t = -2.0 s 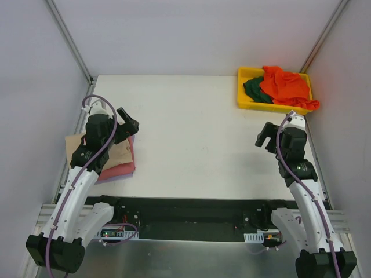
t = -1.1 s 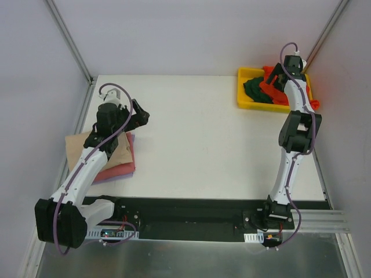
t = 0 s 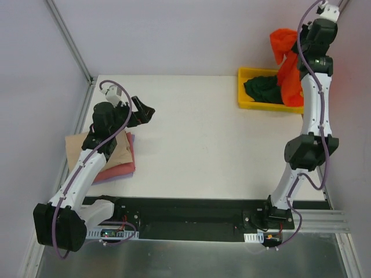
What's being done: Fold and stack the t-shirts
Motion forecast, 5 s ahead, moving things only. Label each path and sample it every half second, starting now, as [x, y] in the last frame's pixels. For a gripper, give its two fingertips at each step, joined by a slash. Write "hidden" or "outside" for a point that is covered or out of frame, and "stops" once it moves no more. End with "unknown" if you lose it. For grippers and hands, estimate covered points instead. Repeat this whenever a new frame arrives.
orange t-shirt: [292, 69] [225, 69] [224, 127] [223, 143] [223, 143] [223, 143] [211, 120] [200, 106] [198, 140] [200, 150] [202, 153]
robot's left gripper: [137, 112]/[154, 109] [133, 115]/[149, 111] [149, 133]/[163, 127] [172, 144]/[188, 139] [173, 136]/[187, 131] [184, 137]/[185, 136] [166, 122]/[166, 122] [129, 96]/[130, 96] [67, 87]/[68, 87] [128, 82]/[133, 81] [156, 132]/[175, 131]
robot's right gripper: [300, 41]/[300, 41] [249, 34]/[249, 34] [243, 116]/[257, 123] [225, 111]/[244, 110] [212, 109]/[228, 105] [222, 108]/[230, 108] [229, 108]/[229, 108] [278, 73]/[278, 73] [333, 83]/[333, 83] [282, 97]/[282, 97] [268, 132]/[268, 132]

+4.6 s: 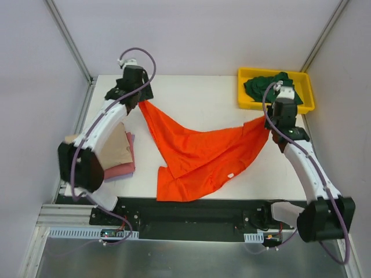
orange t-shirt: [200, 153] [202, 153] [204, 153] [205, 153] [205, 153] [205, 153] [206, 153] [208, 152] [210, 151] [220, 129] [210, 140]
robot's left gripper: [132, 96]/[148, 93] [162, 142]/[180, 142] [173, 163]/[182, 162] [175, 166]/[180, 165] [180, 163]/[184, 163] [179, 164]/[184, 163] [180, 164]/[186, 163] [181, 165]/[184, 165] [184, 129]/[184, 129] [124, 67]/[125, 67] [85, 85]/[86, 85]
robot's right gripper: [272, 118]/[272, 118] [267, 133]/[267, 133] [266, 136]/[266, 136] [266, 136]/[266, 136] [266, 136]/[266, 136] [266, 136]/[266, 136] [266, 136]/[266, 136] [266, 136]/[266, 136] [272, 125]/[272, 125] [323, 68]/[323, 68] outside

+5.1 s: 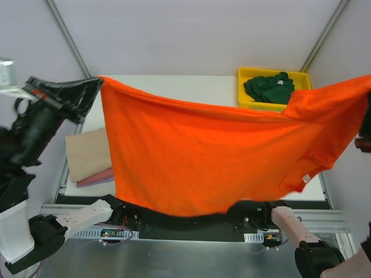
orange t-shirt: [216, 147] [208, 152] [199, 157] [199, 157] [204, 149] [208, 144] stops
robot's left gripper: [103, 75]/[104, 75] [147, 101]/[160, 96] [144, 111]/[161, 104] [153, 133]/[170, 127] [158, 127]/[175, 121] [160, 122]/[176, 116] [145, 159]/[162, 152] [140, 171]/[146, 166] [142, 166]/[143, 165] stops
robot's right gripper: outside [260, 99]/[268, 98] [239, 114]/[258, 115] [223, 147]/[241, 150] [236, 130]/[252, 136] [239, 127]/[256, 130] [237, 148]/[256, 149] [237, 155]/[256, 155] [237, 156]/[256, 156] [220, 194]/[236, 186] [230, 205]/[239, 202]

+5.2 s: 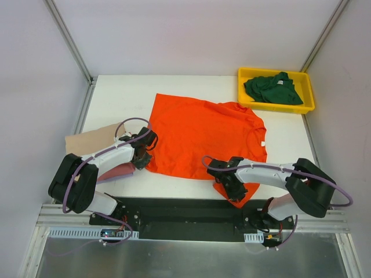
robot's left gripper: [143, 165]/[144, 165] [144, 164]/[144, 164] [144, 164]/[144, 164] [144, 164]/[144, 164] [144, 161]/[145, 160] [141, 171]/[141, 170] [149, 150]/[149, 150] [148, 142]/[149, 141] [138, 141]/[155, 130] [154, 139]/[171, 129] [154, 155]/[171, 146]
robot's right gripper: [237, 200]/[238, 200] [230, 187]/[230, 187] [222, 191]/[230, 188] [230, 186]/[230, 186] [241, 187]/[241, 187] [247, 197]/[247, 197] [248, 170]/[248, 170] [248, 154]/[248, 154] [242, 135]/[259, 130] [234, 156]/[253, 159] [240, 154]/[256, 164]

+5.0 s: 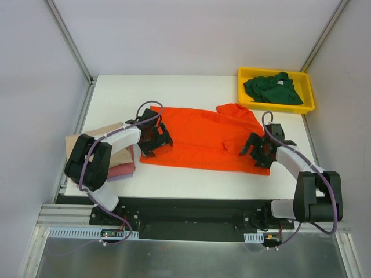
orange t-shirt: [207, 139] [209, 146] [211, 151] [211, 151] [211, 152] [211, 153] [210, 153] [210, 159] [209, 164] stops
robot's left gripper: [154, 155]/[171, 146] [156, 168]/[173, 160] [144, 113]/[162, 104] [146, 118]/[160, 112] [152, 119]/[157, 117] [153, 121]/[153, 120] [152, 123]/[153, 123] [151, 129]/[152, 128] [150, 140]/[150, 140] [143, 146]/[150, 143] [149, 137]/[168, 131]
robot's right gripper: [240, 155]/[256, 164] [247, 168]/[264, 178] [233, 114]/[252, 112] [218, 108]/[234, 104] [221, 113]/[235, 111] [230, 115]/[243, 114] [238, 118]/[238, 118] [245, 126]/[245, 126] [245, 148]/[246, 148] [239, 168]/[250, 171] [235, 155]/[253, 164]

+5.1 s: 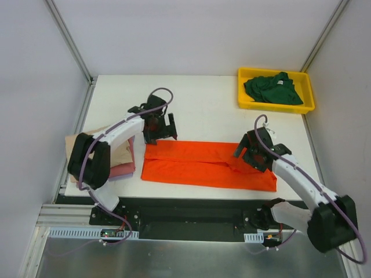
orange t-shirt: [209, 165] [204, 156] [198, 146] [195, 142] [195, 142] [195, 143] [196, 144] [197, 147] [201, 139] [204, 130] [205, 126]
robot's left gripper: [157, 143]/[175, 138] [153, 170]/[172, 163] [181, 174]/[201, 171] [156, 173]/[174, 166] [150, 181]/[161, 177] [153, 181]/[155, 180] [154, 181]/[155, 181] [155, 174]/[156, 174] [175, 136]/[175, 136] [181, 121]/[182, 121] [176, 120]/[192, 116]
robot's right gripper: [236, 156]/[253, 165] [220, 139]/[237, 146] [198, 101]/[212, 106] [204, 120]/[221, 114] [190, 193]/[196, 179] [190, 191]/[195, 182] [191, 190]/[191, 190] [190, 190]/[190, 190] [208, 154]/[208, 154] [215, 136]/[215, 136] [213, 129]/[225, 123]

